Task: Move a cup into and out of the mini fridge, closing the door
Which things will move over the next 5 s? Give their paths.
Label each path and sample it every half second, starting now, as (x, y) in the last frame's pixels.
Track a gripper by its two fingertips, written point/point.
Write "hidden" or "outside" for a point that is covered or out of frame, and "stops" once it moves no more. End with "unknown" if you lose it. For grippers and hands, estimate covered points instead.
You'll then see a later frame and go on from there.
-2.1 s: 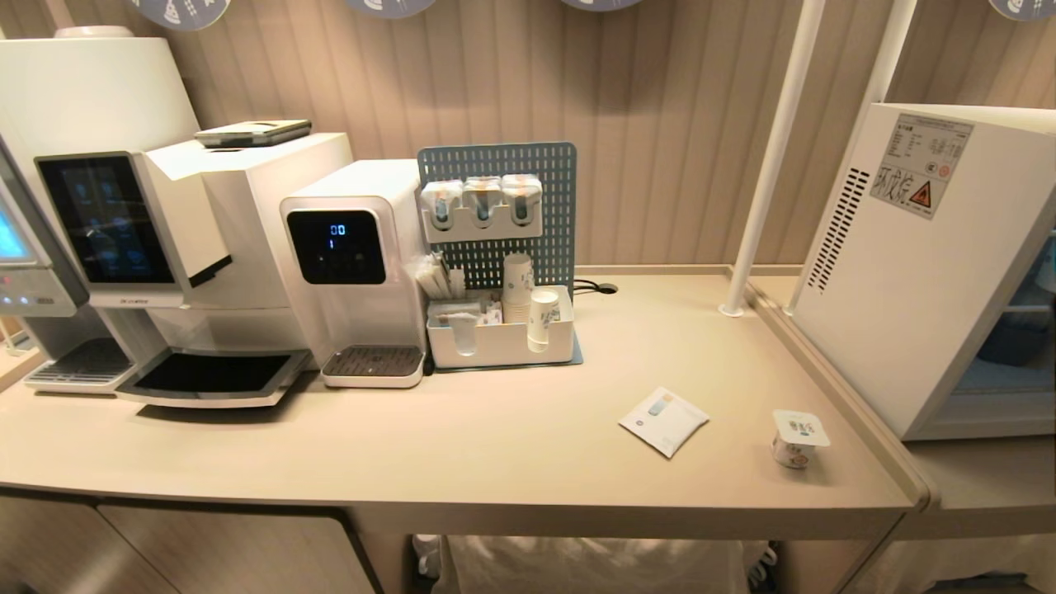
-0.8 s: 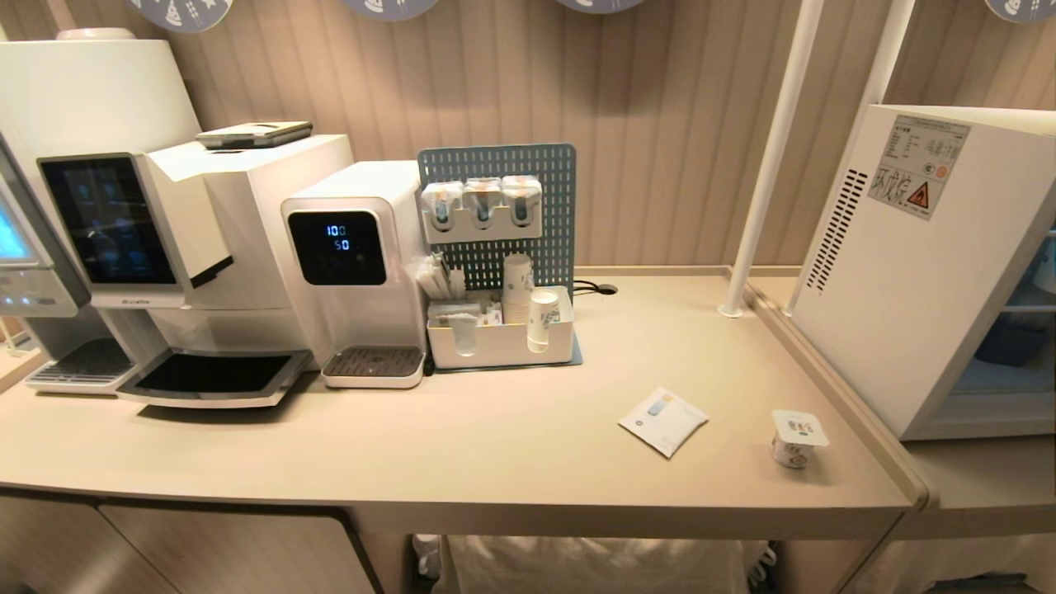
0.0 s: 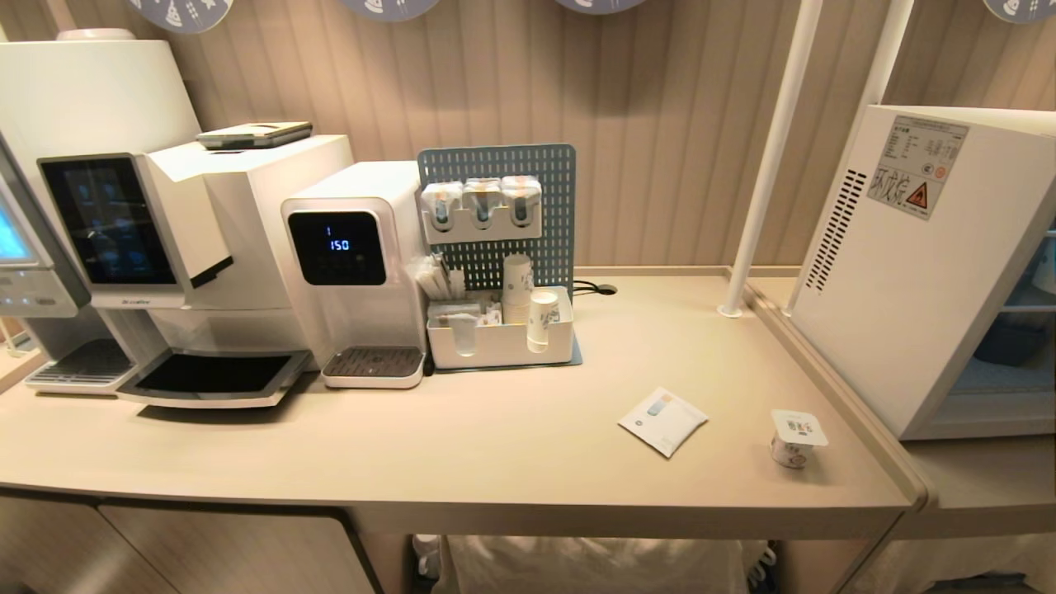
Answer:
mini fridge glass door: hidden hidden hidden hidden (1040, 364) (1030, 354) (1012, 340) (995, 327) (973, 319) (939, 327) (889, 331)

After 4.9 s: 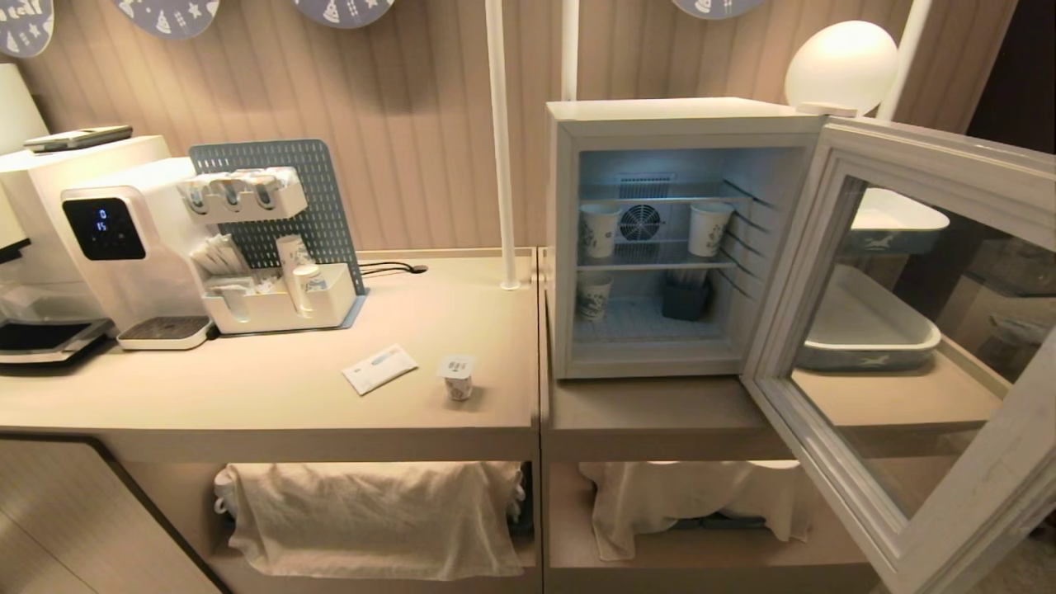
mini fridge glass door: (903, 330) (854, 333) (825, 333) (822, 333) (822, 333) (797, 339) (768, 345) (710, 322) (641, 288) (613, 271) (611, 265)
robot's right gripper: outside outside outside outside (996, 319)/(996, 319) (1005, 369)/(1003, 370) (872, 351)/(871, 351) (752, 284)/(752, 285) (653, 290)/(654, 290) (606, 248)/(608, 249) (556, 259)/(557, 260)

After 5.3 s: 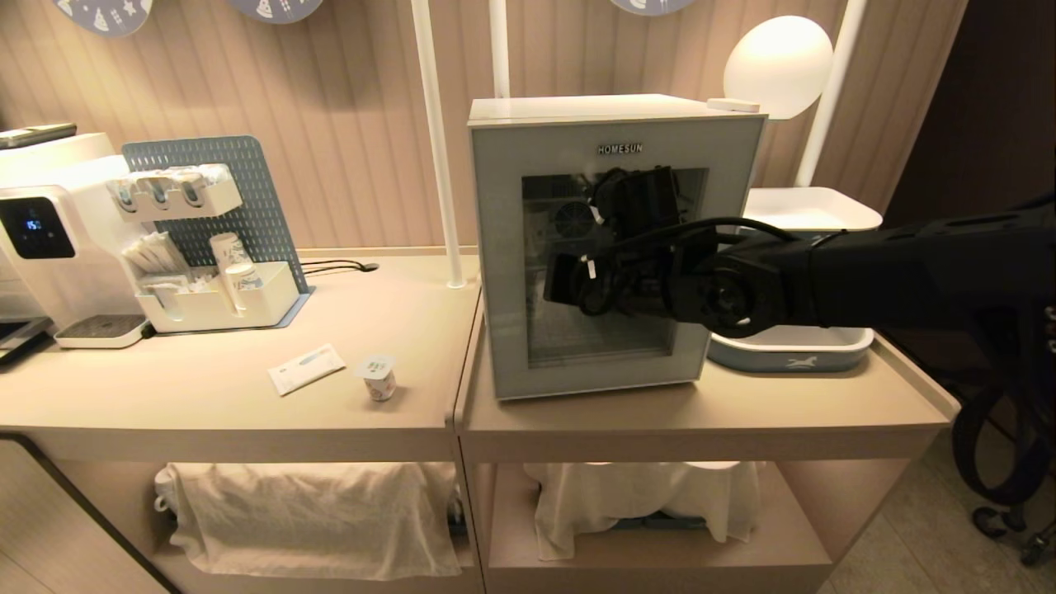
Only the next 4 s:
robot's right gripper: (547, 279)/(548, 280) (545, 275)/(546, 276) (557, 273)/(558, 273) (742, 190)/(744, 191) outside outside outside outside outside

